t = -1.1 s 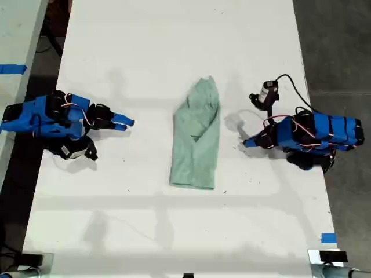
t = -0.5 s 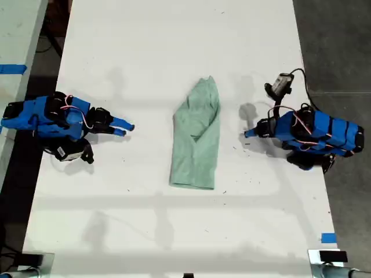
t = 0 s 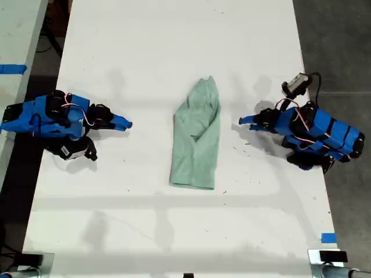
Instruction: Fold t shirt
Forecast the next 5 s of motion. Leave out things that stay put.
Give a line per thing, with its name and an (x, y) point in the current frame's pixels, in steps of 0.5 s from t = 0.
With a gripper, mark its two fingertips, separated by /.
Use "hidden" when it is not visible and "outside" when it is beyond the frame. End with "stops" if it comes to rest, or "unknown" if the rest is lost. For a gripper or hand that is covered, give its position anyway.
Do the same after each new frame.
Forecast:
green t-shirt: (197, 137) (197, 137) (197, 137) (196, 137) (195, 138) (195, 134) (198, 121) (201, 105) (199, 97) (192, 93) (192, 93)
robot's left gripper: (127, 130)/(130, 128) (130, 130)/(130, 130) (165, 147)/(178, 148) (174, 172)/(184, 174) (175, 175)/(175, 175) (176, 180)/(177, 180) (186, 126)/(187, 126) (192, 92)/(193, 92) (187, 82)/(197, 79) (179, 67)/(190, 65) (153, 59)/(163, 55)
robot's right gripper: (250, 128)/(244, 124) (239, 141)/(236, 139) (225, 157)/(210, 156) (222, 169)/(207, 170) (216, 173)/(206, 173) (205, 171)/(203, 171) (206, 131)/(205, 131) (219, 100)/(218, 100) (225, 94)/(205, 91) (232, 85)/(214, 80) (238, 97)/(223, 93)

